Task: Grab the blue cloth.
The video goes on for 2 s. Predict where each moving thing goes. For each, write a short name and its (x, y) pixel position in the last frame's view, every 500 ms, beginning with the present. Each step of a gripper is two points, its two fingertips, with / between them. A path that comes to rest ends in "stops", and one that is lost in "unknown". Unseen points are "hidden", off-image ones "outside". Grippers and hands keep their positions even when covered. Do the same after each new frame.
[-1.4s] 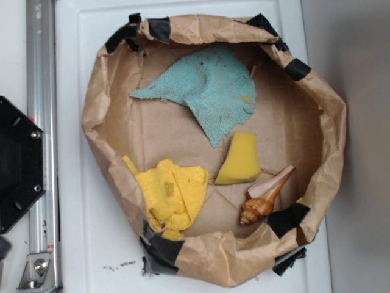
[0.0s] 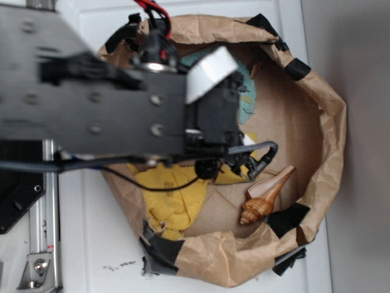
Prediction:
blue cloth: (207, 87) (207, 87) (214, 87) (199, 85) (190, 87)
black robot gripper: (222, 131)/(222, 79) (239, 109)/(235, 61) (259, 100)/(245, 56) (231, 90)/(227, 74) (219, 89)/(218, 76)

